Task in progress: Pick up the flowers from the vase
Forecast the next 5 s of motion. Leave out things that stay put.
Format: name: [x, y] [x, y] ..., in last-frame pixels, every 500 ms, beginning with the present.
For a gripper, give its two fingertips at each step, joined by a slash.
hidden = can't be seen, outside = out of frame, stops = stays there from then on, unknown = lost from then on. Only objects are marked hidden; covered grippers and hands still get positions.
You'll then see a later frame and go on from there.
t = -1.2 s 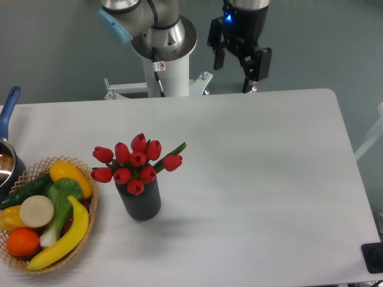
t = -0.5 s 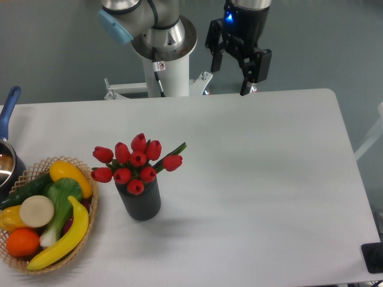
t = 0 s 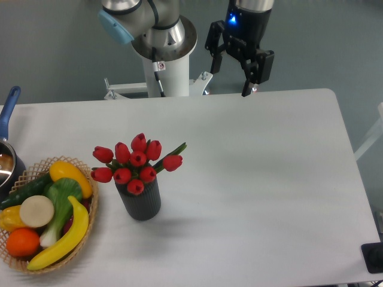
gripper: [246, 93]/[216, 72] [240, 99]/[208, 79] [235, 103]/[204, 83] [221, 107]/[189, 88] [209, 126]/[179, 106] [198, 142]/[169, 121] [184, 165]/[156, 143] [175, 176]/[148, 152] [160, 177]/[133, 151] [156, 184]/[130, 158] [152, 186]/[128, 160]

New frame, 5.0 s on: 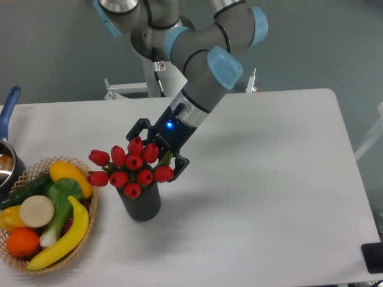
red tulip bouquet: [132, 168] [129, 170] [125, 171] [123, 169] [124, 161] [126, 152] [122, 143] [120, 134] [120, 127] [126, 123] [145, 118]
gripper: [152, 186]/[128, 160] [144, 183]/[129, 167] [143, 181]/[130, 167] [141, 180]/[128, 166] [145, 172]/[131, 158] [143, 164]/[128, 149] [138, 155]/[123, 140] [137, 147]/[122, 131] [135, 141]/[122, 127] [141, 137]/[127, 123] [157, 133]/[142, 119]

